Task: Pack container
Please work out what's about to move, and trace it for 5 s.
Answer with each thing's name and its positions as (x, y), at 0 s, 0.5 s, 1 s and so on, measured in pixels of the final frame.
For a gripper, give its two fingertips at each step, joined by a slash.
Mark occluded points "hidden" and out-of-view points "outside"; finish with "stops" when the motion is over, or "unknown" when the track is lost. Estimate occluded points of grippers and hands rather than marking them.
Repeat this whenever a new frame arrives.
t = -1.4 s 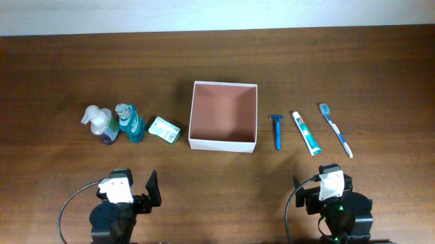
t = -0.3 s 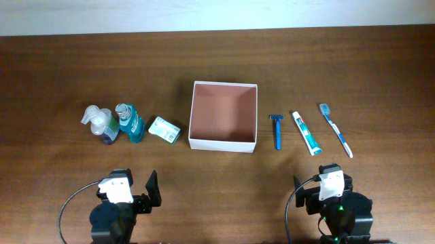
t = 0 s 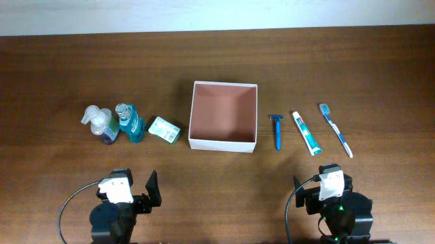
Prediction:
clear pump soap bottle: (103, 125) (103, 125) (103, 125) (103, 125) (103, 125) (103, 125) (97, 126) (81, 96) (140, 95) (219, 103) (243, 105)
robot's left gripper: (121, 176)/(154, 173) (118, 176)/(151, 172) (121, 161)/(155, 160) (77, 91)/(123, 89) (60, 108)/(98, 100) (75, 117)/(108, 115) (88, 120)/(100, 120) (70, 101)/(85, 99) (148, 78)/(165, 82) (229, 88)/(240, 94) (234, 90)/(255, 100)

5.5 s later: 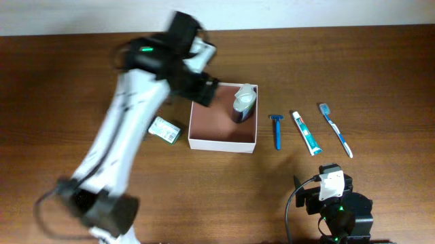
teal mouthwash bottle: hidden (130, 123) (130, 123) (130, 130) (178, 104) (216, 96) (223, 104) stops
robot's left gripper: (184, 84)/(216, 96) (107, 101)/(144, 102) (116, 115)/(141, 115) (128, 119)/(132, 119) (158, 86)/(167, 88) (212, 85)/(221, 88) (210, 95)/(231, 99) (155, 91)/(187, 94) (148, 119)/(174, 113) (155, 146)/(178, 129) (158, 141)/(171, 135)

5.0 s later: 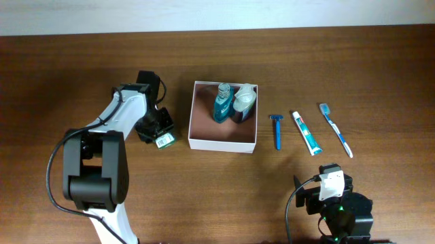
green and white soap box: (162, 134) (178, 123) (195, 111) (206, 112) stops
blue razor: (277, 131) (277, 131) (277, 131) (277, 131) (277, 131) (277, 131) (277, 131) (277, 131) (277, 131) (277, 131) (284, 137)
robot's left gripper: (158, 141)/(171, 135) (164, 99)/(180, 99) (192, 98)/(206, 101) (182, 105)/(212, 110) (105, 100)/(145, 96) (85, 121)/(127, 115) stops
robot's right gripper: (295, 178)/(327, 170) (295, 178)/(327, 170) (295, 178)/(327, 170) (295, 178)/(327, 170) (295, 177)/(328, 169) (287, 170)/(318, 162) (293, 160)/(323, 156) (281, 125)/(311, 128) (268, 135)/(288, 134) (273, 136)/(282, 135) (281, 140)/(281, 140)

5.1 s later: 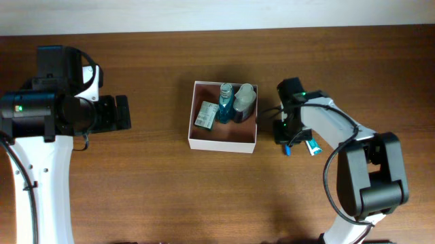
blue razor: (286, 138) hidden hidden (232, 133) (232, 133) (232, 133) (232, 133) (232, 133) hidden (232, 129) (232, 129)
white and teal toothpaste tube: (307, 134) (307, 134) (307, 134) hidden hidden (306, 135) (304, 140) hidden hidden (230, 131) (230, 131)
robot's right gripper: (284, 142)/(285, 142) (264, 107)/(264, 107) (226, 126)/(226, 125) (236, 131)/(252, 117) (295, 115)/(319, 113) (292, 130)/(308, 130) (301, 141)/(301, 141) (232, 122)/(232, 122) (225, 129)/(230, 118) (258, 119)/(274, 110) (321, 106)/(340, 109)

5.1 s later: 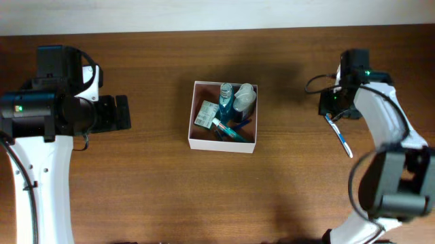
blue and white toothbrush: (336, 130) (332, 132) (318, 135) (274, 128) (235, 129) hidden hidden hidden hidden hidden hidden
robot's right gripper: (321, 111)/(341, 114) (321, 125)/(329, 126) (320, 131)/(320, 131) (263, 101)/(263, 101) (212, 124)/(212, 124) (223, 126)/(228, 114) (249, 136)/(285, 104) (293, 140)/(340, 115) (338, 147)/(390, 136) (303, 172)/(339, 163) (293, 178)/(325, 170)

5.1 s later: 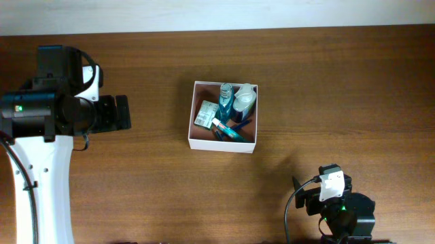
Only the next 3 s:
robot's left gripper: (84, 122)/(127, 115) (84, 122)/(127, 115) (78, 126)/(123, 119) (98, 147)/(138, 145) (128, 164)/(162, 167) stops

